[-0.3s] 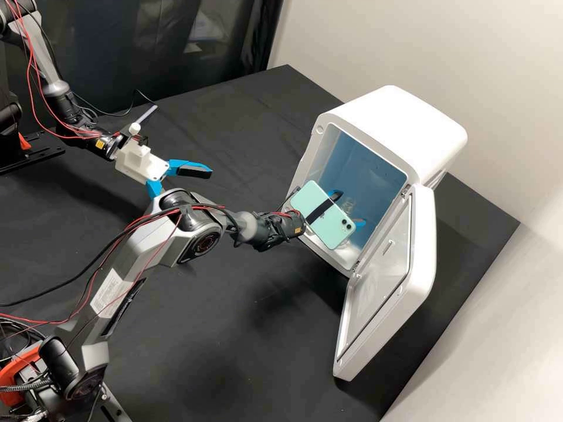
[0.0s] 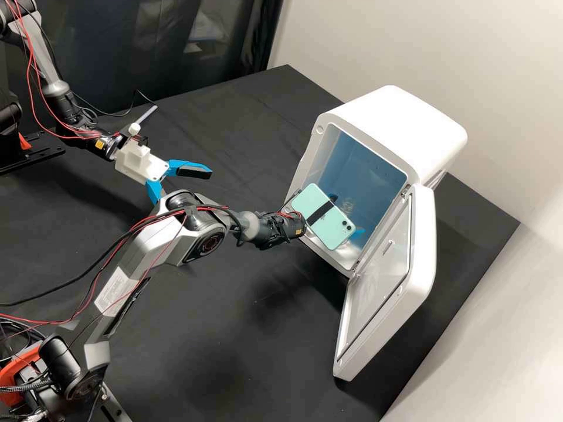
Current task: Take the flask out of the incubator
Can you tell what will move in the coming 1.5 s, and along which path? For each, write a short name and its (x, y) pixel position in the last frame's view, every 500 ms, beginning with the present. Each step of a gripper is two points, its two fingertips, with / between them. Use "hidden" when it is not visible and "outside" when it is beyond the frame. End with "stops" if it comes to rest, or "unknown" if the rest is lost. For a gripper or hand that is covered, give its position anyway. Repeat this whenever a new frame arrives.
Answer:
right gripper: (339, 200)/(365, 232) (336, 205)/(362, 237) (335, 209)/(361, 240) (337, 214)/(357, 237)

